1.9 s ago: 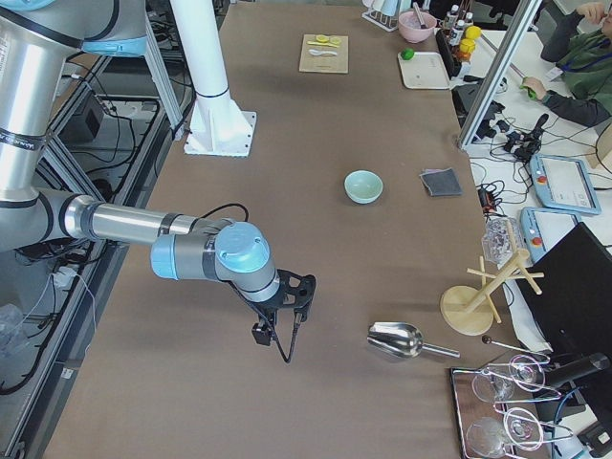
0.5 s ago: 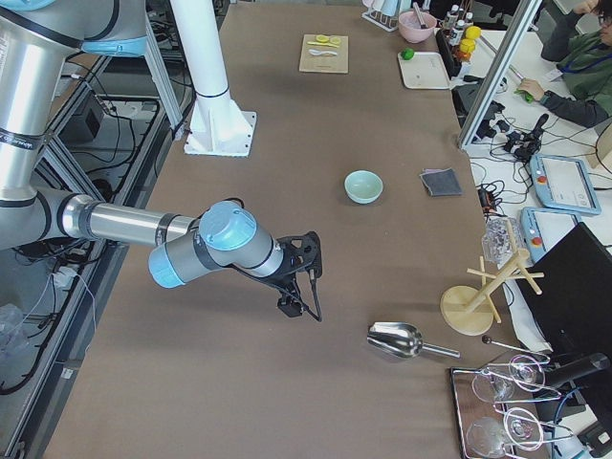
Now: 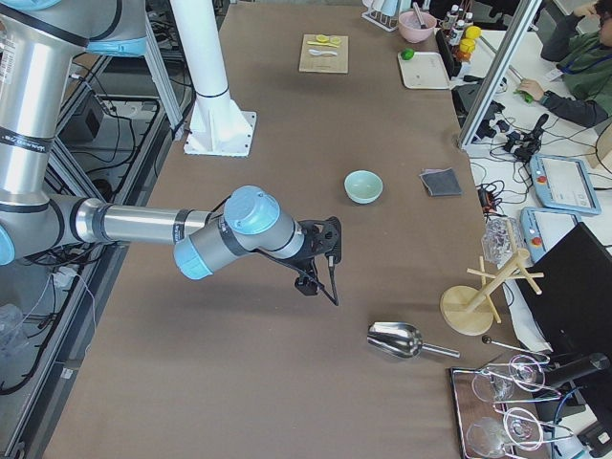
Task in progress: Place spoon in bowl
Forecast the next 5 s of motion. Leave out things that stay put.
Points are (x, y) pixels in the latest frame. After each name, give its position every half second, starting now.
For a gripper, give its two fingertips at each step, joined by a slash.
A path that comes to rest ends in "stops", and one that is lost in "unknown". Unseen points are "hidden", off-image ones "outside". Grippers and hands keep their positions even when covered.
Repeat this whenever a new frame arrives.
mint green bowl: (363, 186) (363, 186) (363, 186) (363, 186) (363, 186) (362, 175) (357, 157) (347, 136) (341, 123) (339, 126) (338, 128)
robot's left gripper: outside outside outside outside outside outside outside outside outside outside (344, 11)/(342, 17)
robot's right gripper: (321, 251)/(321, 287) (352, 225)/(346, 254) (359, 197)/(350, 218) (354, 191)/(348, 204) (355, 193)/(352, 200) (354, 193)/(353, 194) (348, 159)/(347, 160) (331, 132)/(330, 132) (332, 128)/(329, 130) (341, 116)/(331, 127) (353, 125)/(345, 143)

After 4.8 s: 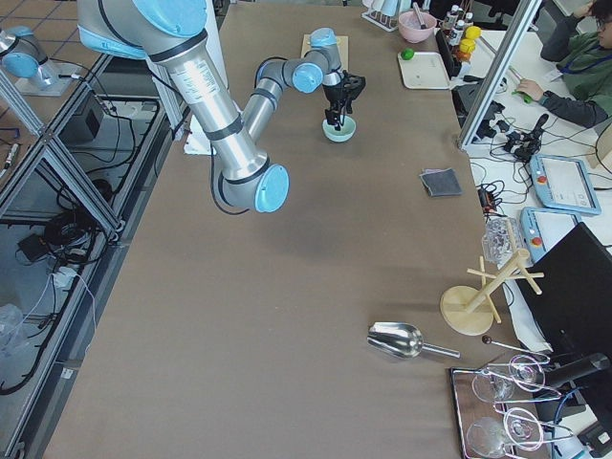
white spoon: hidden hidden (322, 53) (322, 53) (322, 53) (322, 53) (322, 53) (322, 53) (323, 53) (334, 66) (343, 80)
robot's left gripper: (349, 2)/(345, 8) (337, 23)/(337, 29) (333, 40)/(334, 47) (336, 50)/(337, 55) (335, 51)/(336, 56) (334, 50)/(334, 55) (332, 52)/(332, 56) (331, 53)/(331, 56) (332, 54)/(332, 56) (343, 60)/(344, 61) (353, 83)/(354, 84)
robot's right gripper: (349, 116)/(338, 131) (351, 139)/(347, 159) (344, 176)/(347, 202) (336, 213)/(341, 243) (334, 220)/(339, 250) (333, 221)/(337, 251) (331, 223)/(336, 253) (331, 224)/(336, 254) (331, 224)/(335, 254) (325, 232)/(328, 263) (319, 239)/(320, 270)

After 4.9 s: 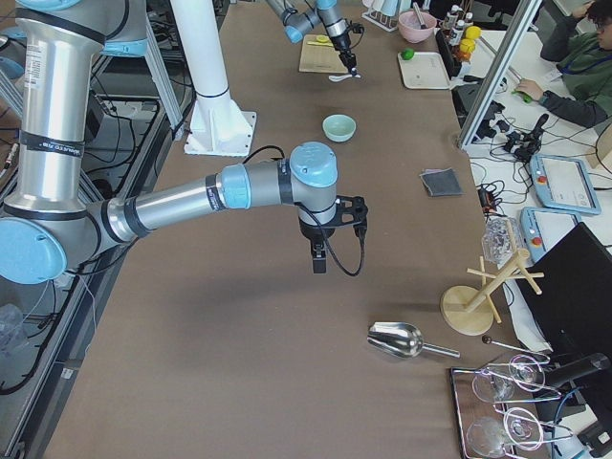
white spoon: (343, 77) (343, 93) (343, 109) (343, 124) stops
robot's left gripper: (353, 77)/(354, 78) (349, 107)/(351, 108) (348, 113)/(350, 113) (341, 104)/(348, 108) (336, 66)/(339, 76) (343, 15)/(340, 29) outside outside outside outside outside
robot's right gripper: (319, 238)/(320, 270) (319, 240)/(320, 271) (319, 240)/(320, 271) (319, 241)/(319, 272) (317, 248)/(317, 280) (315, 258)/(313, 290) (314, 262)/(312, 294) (312, 264)/(309, 296) (308, 265)/(304, 298) (304, 268)/(300, 300) (300, 270)/(296, 303)

